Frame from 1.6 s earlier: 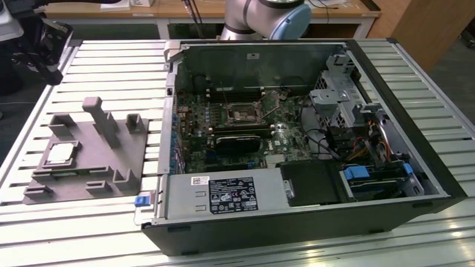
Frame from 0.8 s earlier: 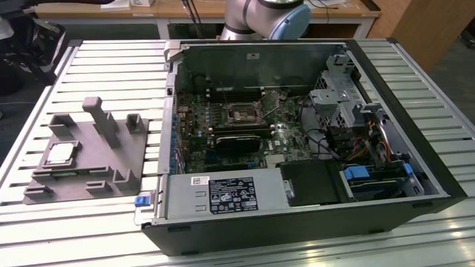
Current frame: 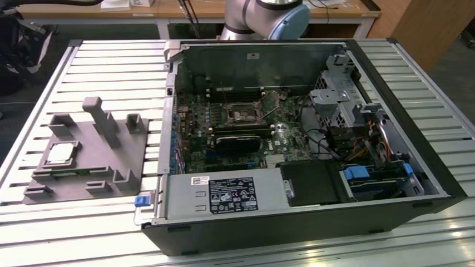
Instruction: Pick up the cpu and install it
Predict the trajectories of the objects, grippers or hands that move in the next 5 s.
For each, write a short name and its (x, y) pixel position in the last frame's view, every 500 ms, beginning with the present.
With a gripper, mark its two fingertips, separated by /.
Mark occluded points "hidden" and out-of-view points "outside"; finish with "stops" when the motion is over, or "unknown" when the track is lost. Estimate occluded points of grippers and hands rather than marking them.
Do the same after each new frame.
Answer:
gripper: (47, 114)/(47, 114) (34, 116)/(34, 116) (24, 117)/(24, 117) (17, 118)/(17, 118) (16, 119)/(16, 119) (17, 120)/(16, 120) (18, 121)/(18, 121) (20, 122)/(19, 122) (21, 124)/(21, 124) stops

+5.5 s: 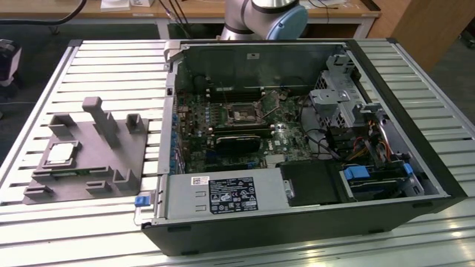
gripper: (24, 127)/(24, 127) (25, 128)/(25, 128) (27, 129)/(27, 129) (29, 131)/(28, 131) (30, 132)/(30, 132) (32, 134)/(32, 134) (35, 136)/(34, 136) (37, 139)/(36, 139) (39, 140)/(38, 140) (40, 142)/(40, 142) (42, 143)/(42, 143)

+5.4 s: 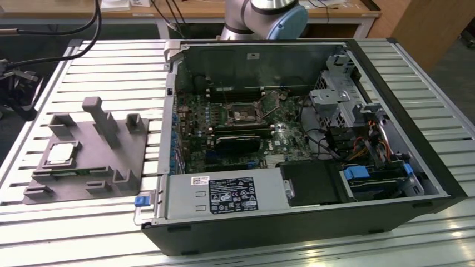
gripper: (43, 144)/(43, 144) (44, 146)/(44, 146) (49, 147)/(42, 148) (55, 148)/(39, 149) (61, 149)/(36, 151) (65, 151)/(33, 153) (66, 152)/(34, 155) (68, 154)/(36, 157) (69, 155)/(38, 158) (70, 157)/(39, 160) (72, 159)/(41, 162)

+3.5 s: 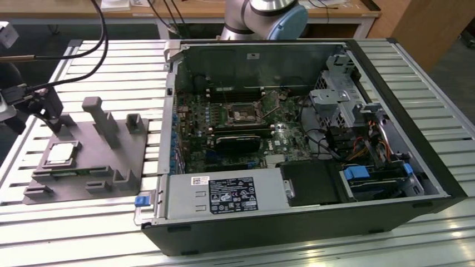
gripper: (68, 154)/(36, 157) (69, 155)/(38, 158) (70, 157)/(39, 160) (72, 159)/(41, 162) (74, 162)/(43, 166) (75, 164)/(45, 167) (76, 165)/(46, 168) (78, 165)/(48, 169) (80, 166)/(50, 169) stops

